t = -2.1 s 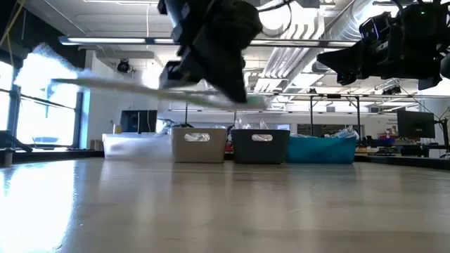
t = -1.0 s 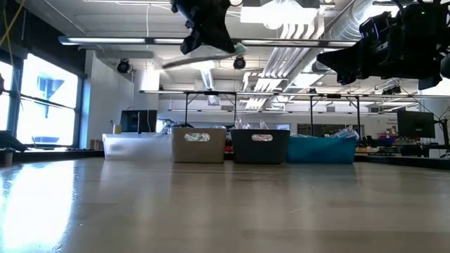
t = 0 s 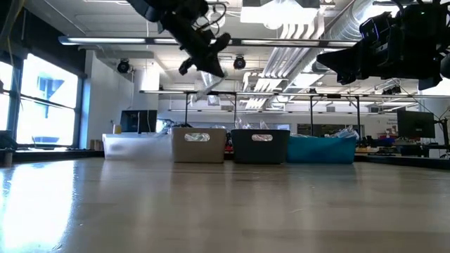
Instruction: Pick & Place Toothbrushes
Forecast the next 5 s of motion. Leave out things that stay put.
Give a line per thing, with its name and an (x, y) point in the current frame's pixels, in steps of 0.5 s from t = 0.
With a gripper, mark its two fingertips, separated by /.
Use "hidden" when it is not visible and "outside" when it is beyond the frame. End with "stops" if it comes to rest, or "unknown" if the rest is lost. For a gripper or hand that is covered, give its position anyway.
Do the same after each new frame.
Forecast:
green toothbrush in clear wrapper: (208, 87) (210, 121) (206, 129) (204, 133) stops
robot's left gripper: (221, 74)/(221, 74) (217, 112)/(217, 112) (209, 119)/(209, 119) (205, 123)/(206, 123) (205, 121)/(211, 121) (207, 121)/(213, 120) (203, 107)/(209, 107) (190, 84)/(197, 85) (185, 97)/(192, 98) (201, 91)/(207, 91) (145, 72)/(150, 73)

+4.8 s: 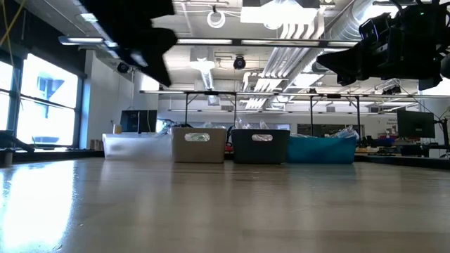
robot's left gripper: (168, 80)/(174, 82) (134, 70)/(138, 71) (160, 78)/(158, 75) (163, 80)/(163, 76) (161, 85)/(161, 82) (160, 90)/(160, 87) (149, 105)/(150, 105) (146, 128)/(146, 128) (146, 130)/(146, 130) (143, 150)/(143, 150) (154, 140)/(154, 140)

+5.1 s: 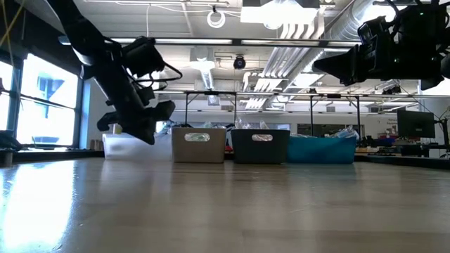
robot's left gripper: (154, 142)/(154, 142) (159, 146)/(159, 146) (162, 146)/(162, 146) (149, 151)/(149, 151) (139, 145)/(139, 145) (138, 145)/(138, 145) (151, 146)/(151, 146) (178, 141)/(178, 141) (195, 142)/(195, 142) (195, 142)/(195, 142) (191, 131)/(191, 131)
robot's right gripper: (314, 64)/(314, 64) (314, 64)/(314, 64) (314, 64)/(314, 64) (314, 65)/(314, 65) (314, 66)/(314, 66) (314, 66)/(314, 66) (314, 66)/(314, 66) (314, 67)/(314, 67) (314, 67)/(314, 67) (314, 67)/(314, 67) (313, 84)/(313, 84)

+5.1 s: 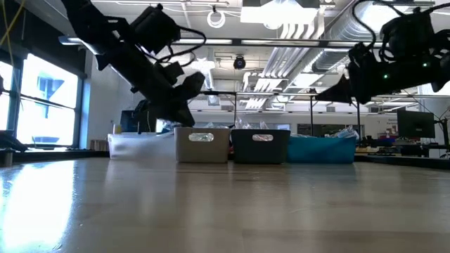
robot's left gripper: (193, 124)/(193, 124) (194, 119)/(194, 119) (196, 117)/(196, 117) (196, 117)/(196, 117) (196, 117)/(196, 117) (196, 117)/(196, 117) (200, 117)/(200, 117) (202, 116)/(202, 116) (217, 93)/(217, 93) (222, 83)/(222, 83) (222, 82)/(222, 82)
robot's right gripper: (315, 95)/(315, 95) (340, 133)/(340, 133) (344, 150)/(344, 150) (341, 150)/(341, 150) (339, 150)/(339, 150) (339, 149)/(339, 149) (304, 105)/(304, 105) (298, 96)/(298, 96) (294, 84)/(294, 84) (296, 53)/(296, 53) (305, 42)/(305, 42)

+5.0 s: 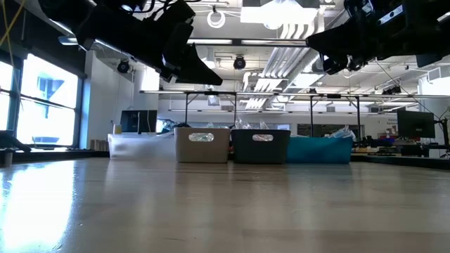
robot's left gripper: (222, 82)/(222, 82) (210, 80)/(210, 80) (185, 61)/(185, 61) (163, 47)/(163, 47) (140, 31)/(140, 31) (114, 11)/(114, 11) outside outside outside (70, 18)/(70, 18) (81, 46)/(81, 46)
robot's right gripper: (305, 42)/(305, 42) (305, 44)/(305, 44) (324, 22)/(324, 22) (351, 1)/(351, 1) outside outside stops

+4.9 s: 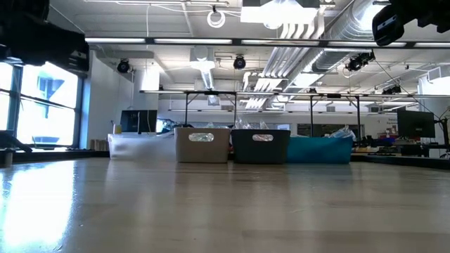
robot's right gripper: outside outside outside outside (366, 27)/(366, 27) (364, 47)/(364, 47) (364, 56)/(364, 56) stops

